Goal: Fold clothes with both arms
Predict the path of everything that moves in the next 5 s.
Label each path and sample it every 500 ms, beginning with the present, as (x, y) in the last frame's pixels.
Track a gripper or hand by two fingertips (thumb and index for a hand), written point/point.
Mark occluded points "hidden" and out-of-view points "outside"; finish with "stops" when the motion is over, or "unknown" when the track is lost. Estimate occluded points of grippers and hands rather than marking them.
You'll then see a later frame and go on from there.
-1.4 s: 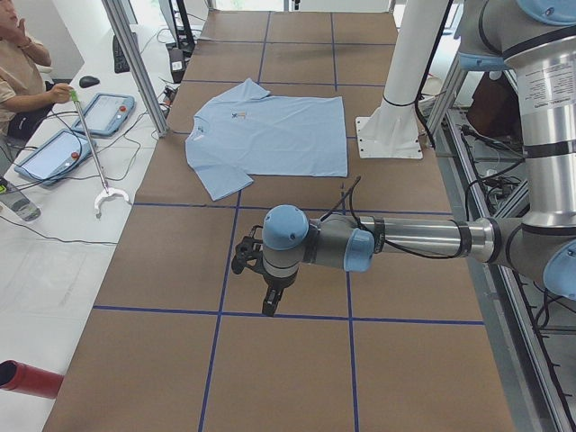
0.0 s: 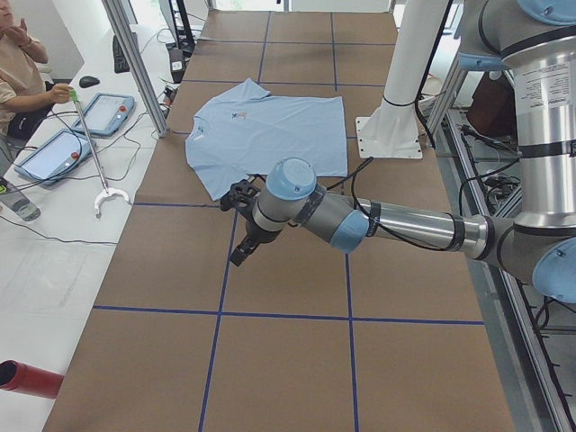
robot's left gripper: (236, 259)/(258, 237) (223, 248)/(248, 229) stops
robot's right gripper: (277, 5)/outside (265, 9)/(260, 1) (247, 30)/(245, 23) (242, 65)/(242, 58) (246, 77)/(246, 71) (248, 81)/(248, 75) (250, 83)/(250, 78) (249, 82)/(249, 82) (242, 82)/(242, 82) (241, 88)/(241, 88) (245, 100)/(245, 100)

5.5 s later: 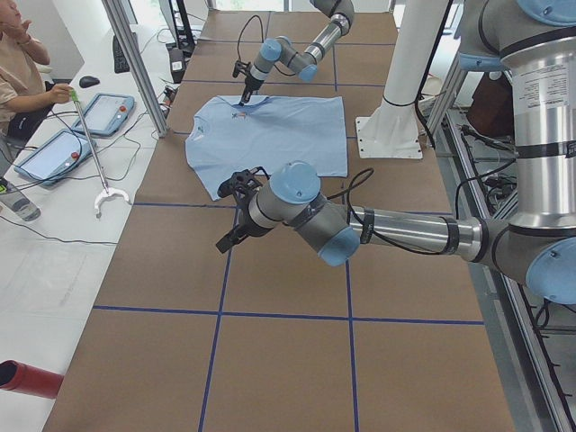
robot's left gripper: (223, 248)/(249, 229) (222, 250)/(248, 231) (215, 243)/(240, 225) (210, 214)/(222, 192) (207, 199)/(211, 185) (211, 197)/(213, 185) (212, 199)/(214, 188) (215, 201)/(216, 191) (214, 199)/(215, 192) (215, 190)/(215, 190) (226, 169)/(226, 169)
robot's right gripper: (241, 106)/(241, 106) (238, 107)/(239, 103) (228, 90)/(230, 80) (225, 53)/(226, 45) (230, 31)/(228, 24) stops

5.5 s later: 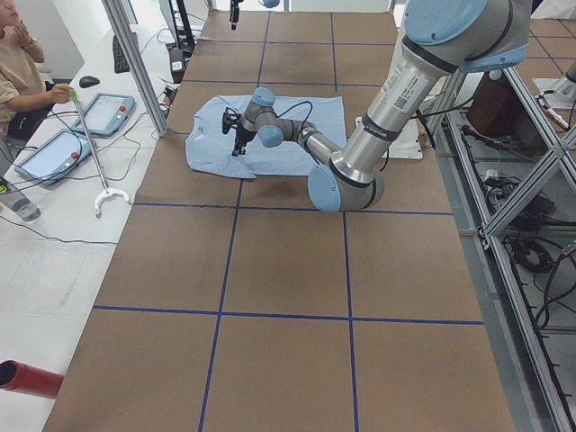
robot's left gripper: (234, 155)/(234, 155) (232, 150)/(232, 150) (231, 149)/(231, 149) (233, 148)/(234, 139) (249, 149)/(252, 131) (288, 155)/(290, 136) (330, 162)/(327, 146) (350, 170)/(346, 159) (350, 173)/(347, 161) (346, 173)/(343, 163) (345, 177)/(343, 167)
robot's right gripper: (233, 31)/(232, 24) (233, 31)/(232, 24) (233, 32)/(232, 24) (236, 35)/(235, 28) (258, 52)/(258, 45) (298, 71)/(301, 64) (323, 82)/(327, 78) stops

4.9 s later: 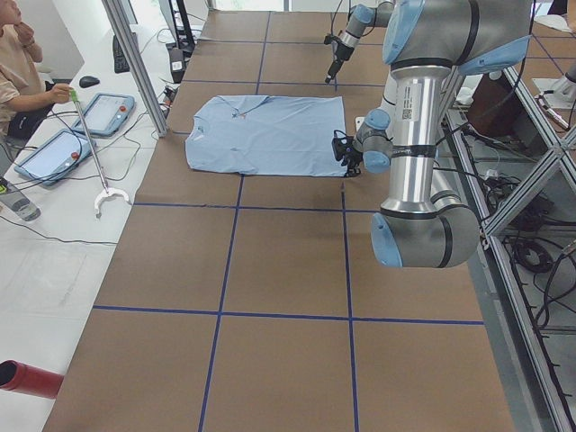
light blue t-shirt: (268, 136) (268, 136) (268, 136) (268, 136) (268, 136) (268, 136) (268, 136) (268, 135) (275, 131) stops
hand on the left: (23, 24)/(14, 25) (53, 55)/(53, 54) (72, 76)/(78, 73) (71, 77)/(76, 75) stops
hand on the right: (69, 86)/(73, 91) (65, 84)/(70, 88) (55, 74)/(59, 75) (31, 52)/(37, 46) (7, 29)/(14, 18) (4, 29)/(12, 17) (4, 32)/(13, 20) (4, 34)/(13, 23) (4, 35)/(13, 25) stops
robot's left gripper: (345, 177)/(343, 167) (346, 178)/(343, 168) (345, 174)/(344, 172) (344, 170)/(344, 170) (342, 166)/(342, 166) (340, 165)/(340, 165) (339, 164)/(339, 164) (339, 164)/(339, 164) (340, 161)/(340, 160) (355, 131)/(355, 131) (344, 111)/(344, 110)
robot's right gripper: (326, 83)/(330, 80) (326, 83)/(330, 80) (326, 84)/(330, 80) (327, 84)/(331, 82) (330, 89)/(335, 85) (334, 96)/(338, 93) (335, 101)/(340, 97) (336, 101)/(339, 99) (338, 96)/(338, 95) (346, 69)/(346, 69) (334, 52)/(334, 52)

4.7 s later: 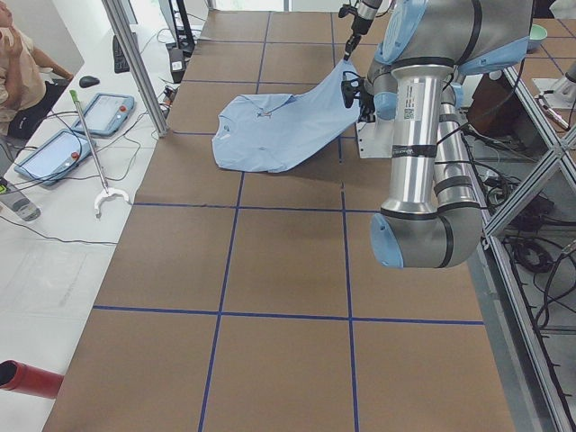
light blue t-shirt: (284, 125) (274, 128) (268, 131) (264, 132) (260, 134) (258, 136) stops
robot's left gripper: (360, 121)/(360, 120) (327, 110)/(327, 110) (274, 120)/(274, 119) (241, 136)/(241, 135) (223, 154)/(223, 154) (215, 168)/(215, 168) (215, 170)/(217, 163) (233, 170)/(240, 153) (268, 178)/(274, 161) (281, 178)/(283, 169) (282, 175)/(283, 174)
robot's right gripper: (345, 61)/(345, 61) (325, 50)/(325, 50) (284, 52)/(285, 52) (257, 67)/(258, 67) (244, 84)/(245, 84) (242, 90)/(242, 90) (241, 92)/(243, 89) (238, 91)/(244, 80) stops

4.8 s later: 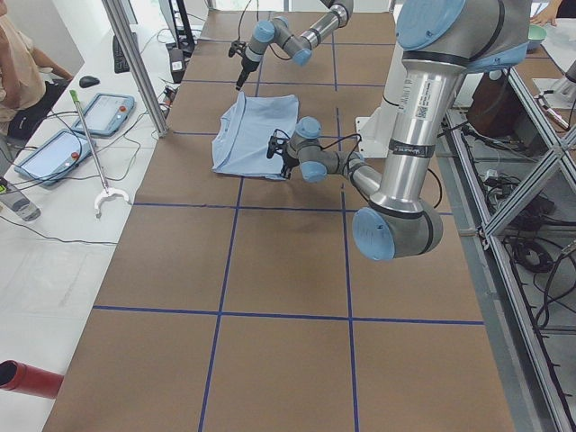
light blue t-shirt: (256, 138) (255, 141) (246, 149) (236, 157) (229, 162) stops
hand on the right: (0, 34)/(3, 27) (0, 35)/(3, 28) (1, 37)/(4, 31) (2, 44)/(5, 38) (5, 53)/(5, 47) (15, 67)/(15, 63) (28, 84)/(31, 83) (42, 101)/(48, 103) (48, 108)/(54, 111) stops
robot's left gripper: (282, 178)/(283, 171) (278, 179)/(278, 179) (237, 195)/(237, 195) (191, 194)/(192, 194) (175, 194)/(179, 188) (184, 187)/(196, 171) (191, 185)/(203, 169) (193, 186)/(204, 170) stops
robot's right gripper: (238, 90)/(244, 79) (238, 90)/(244, 79) (238, 90)/(244, 80) (238, 90)/(244, 79) (238, 92)/(245, 82) (232, 110)/(241, 102) (233, 127)/(240, 120) (238, 130)/(243, 125) (240, 131)/(243, 125) (241, 129)/(243, 127) (243, 125)/(244, 125)

